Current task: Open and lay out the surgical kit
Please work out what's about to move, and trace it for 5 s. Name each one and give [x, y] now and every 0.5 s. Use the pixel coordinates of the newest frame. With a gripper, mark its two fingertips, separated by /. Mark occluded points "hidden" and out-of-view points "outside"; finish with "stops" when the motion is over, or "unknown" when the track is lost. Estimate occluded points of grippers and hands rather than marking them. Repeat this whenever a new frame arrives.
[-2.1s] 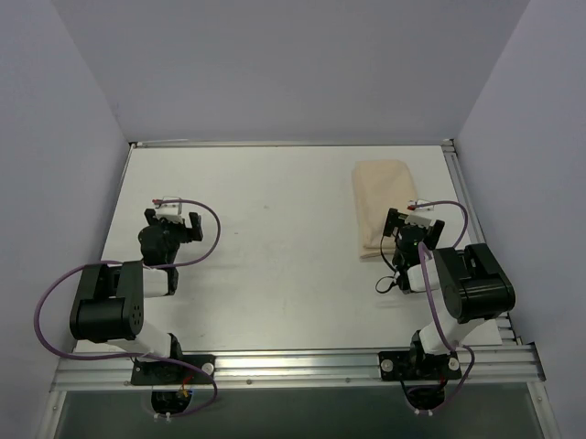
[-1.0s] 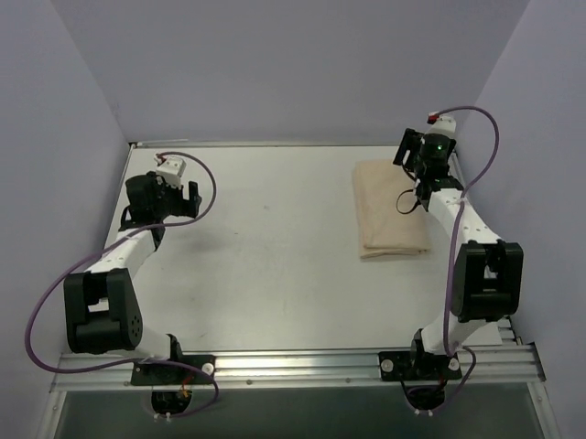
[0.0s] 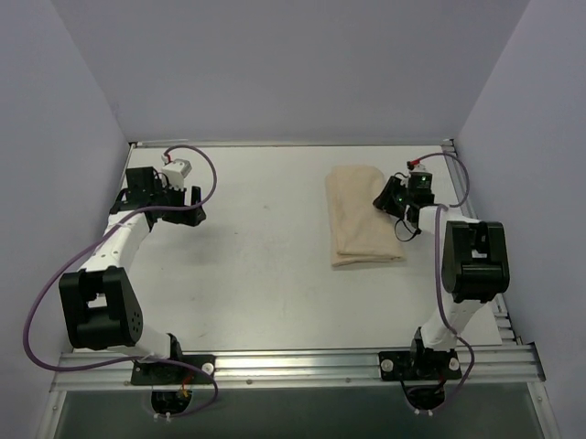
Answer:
beige cloth wrap: [362, 217] [284, 239] [272, 241] [272, 241] [272, 241] [272, 241] [272, 241] [283, 242] [302, 244] stops
robot's left gripper: [182, 210]/[205, 215] [186, 213]/[208, 218] [197, 221]/[215, 227] [169, 217]/[191, 221] [169, 219]/[191, 223] [169, 219]/[191, 223] [171, 220]/[192, 224] [195, 209]/[215, 219] [263, 222]/[277, 245] [294, 269]/[297, 297] [292, 274]/[293, 281]
robot's right gripper: [373, 203]/[383, 207] [300, 224]/[311, 228] [287, 214]/[307, 217] [217, 263]/[241, 247] [235, 274]/[249, 261] [237, 271]/[245, 263] [249, 261]/[251, 259] [335, 235]/[338, 235] [375, 266]/[390, 275] [367, 245]/[386, 255] [355, 245]/[360, 247]

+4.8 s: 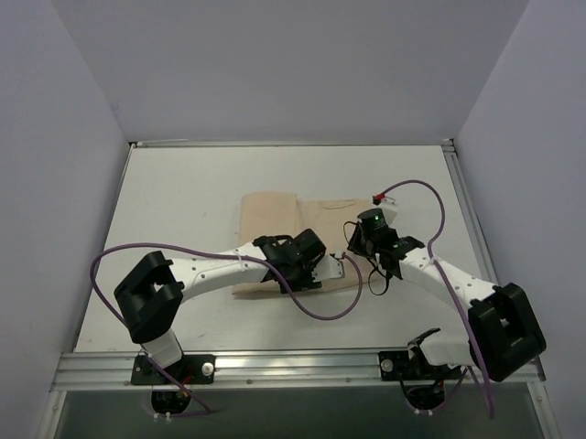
beige cloth wrap: [306, 244] [308, 244] [306, 242] [281, 241] [270, 243] [268, 243] [268, 243] [264, 236] [257, 230] stops
robot's left gripper: [292, 271]/[294, 286] [291, 275]/[291, 275] [234, 228]/[234, 228] [181, 252]/[181, 252] [134, 271]/[153, 278] [142, 216]/[169, 222] [167, 225]/[186, 227] [179, 220]/[179, 220] [164, 206]/[174, 206] [165, 204]/[179, 204] [169, 196]/[182, 196]
robot's right gripper: [351, 242]/[359, 244] [365, 248]/[369, 249] [364, 243]/[367, 245] [357, 239]/[360, 240] [355, 239]/[360, 241] [351, 197]/[369, 200] [351, 205]/[360, 206] [354, 203]/[356, 203] [348, 201]/[352, 203] [347, 185]/[354, 186] [339, 193]/[346, 193]

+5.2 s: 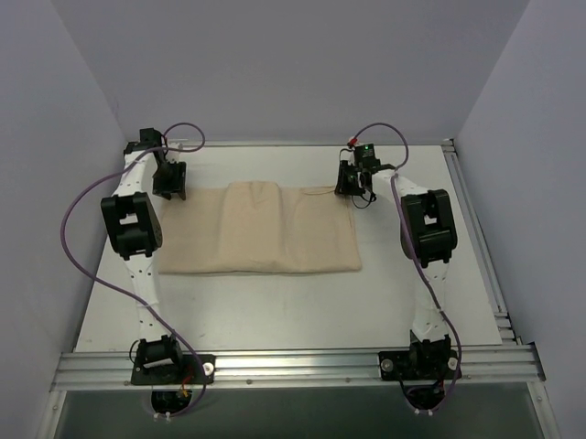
beige cloth wrap: [256, 230] [256, 230] [256, 229] [254, 227] [252, 227] [251, 229] [252, 232] [251, 239] [250, 255] [250, 271] [253, 277]
robot's left gripper: [172, 199]/[185, 199] [175, 198]/[183, 198] [180, 196]/[180, 196] [176, 185]/[176, 185] [172, 184]/[172, 184] [167, 197]/[167, 197] [153, 214]/[153, 214] [140, 271]/[140, 271] [132, 307]/[132, 307] [123, 306]/[131, 315] [106, 235]/[127, 242]
robot's right gripper: [336, 193]/[343, 193] [333, 191]/[335, 192] [334, 189]/[337, 189] [336, 183]/[338, 183] [336, 185]/[338, 185] [341, 200]/[344, 200] [350, 224]/[352, 224] [353, 261]/[356, 262] [356, 298]/[359, 298] [362, 313]/[375, 314] [346, 236]/[369, 239]

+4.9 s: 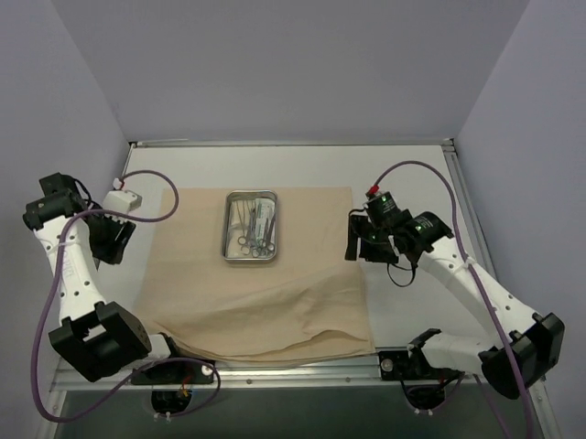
beige cloth wrap: [253, 277] [253, 277] [253, 277] [251, 276] [247, 272] [243, 262] [246, 252] stops
metal tray of surgical instruments: [250, 226] [250, 226] [250, 226] [249, 224] [245, 218] [243, 204] [244, 197] stops
robot's left gripper: [104, 252]/[121, 261] [142, 198]/[163, 196] [162, 214]/[181, 211] [169, 209]/[174, 208] [170, 201]/[170, 201] [169, 189]/[169, 189] [169, 178]/[169, 178] [166, 188]/[177, 185] [174, 205]/[184, 202] [176, 190]/[185, 187] [167, 191]/[183, 187]
robot's right gripper: [348, 258]/[372, 260] [343, 197]/[362, 199] [336, 192]/[352, 193] [336, 190]/[339, 190] [333, 182]/[335, 183] [331, 169]/[333, 170] [332, 162]/[334, 164] [338, 163]/[351, 167] [317, 188]/[321, 189] [318, 175]/[322, 176] [322, 174]/[329, 176]

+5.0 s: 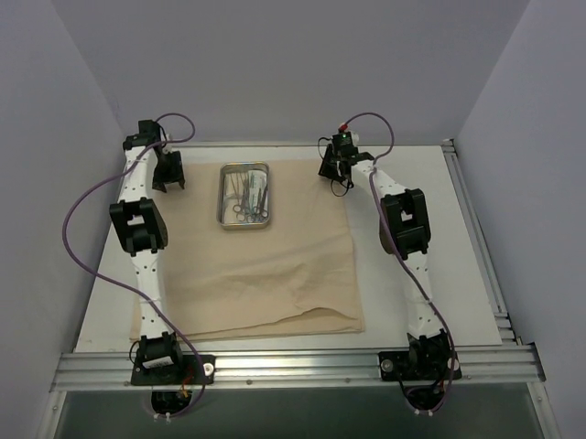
beige cloth wrap: [247, 251] [247, 251] [247, 251] [242, 246] [238, 237] stops
metal tray of surgical instruments: [244, 195] [244, 195] [244, 194] [240, 190] [236, 183] stops
robot's left gripper: [167, 191]/[183, 187] [151, 191]/[171, 188] [168, 197]/[168, 197] [163, 192]/[163, 192] [162, 181]/[162, 181] [159, 180]/[173, 179] [161, 169]/[179, 167] [151, 208]/[170, 209] [132, 285]/[154, 284] [134, 294]/[154, 293] [136, 302]/[146, 302]
robot's right gripper: [322, 174]/[329, 176] [332, 177]/[345, 179] [332, 181]/[338, 182] [330, 177]/[332, 178] [327, 170]/[328, 171] [323, 163]/[334, 170] [333, 179]/[347, 181] [313, 265]/[326, 261] [322, 295]/[335, 292] [321, 292]/[325, 291] [330, 300]/[332, 299]

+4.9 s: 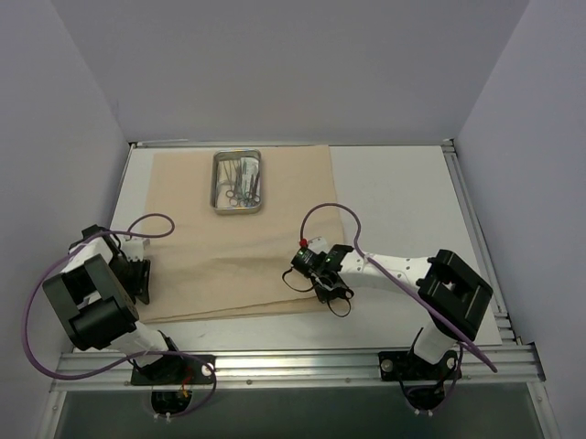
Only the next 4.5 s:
robot's left gripper: [136, 302]/[148, 302] [135, 302]/[142, 302] [124, 294]/[140, 296] [126, 312]/[143, 314] [134, 315]/[134, 315] [123, 312]/[123, 312] [125, 318]/[125, 318] [104, 293]/[116, 296] [206, 243]/[211, 248] [212, 255]/[215, 261]
robot's right gripper: [329, 298]/[332, 297] [331, 303]/[333, 302] [329, 311]/[333, 310] [321, 296]/[342, 291] [347, 298]/[353, 299] [350, 295]/[353, 295] [350, 300]/[353, 301] [334, 265]/[350, 267] [285, 223]/[287, 223] [298, 214]/[300, 214]

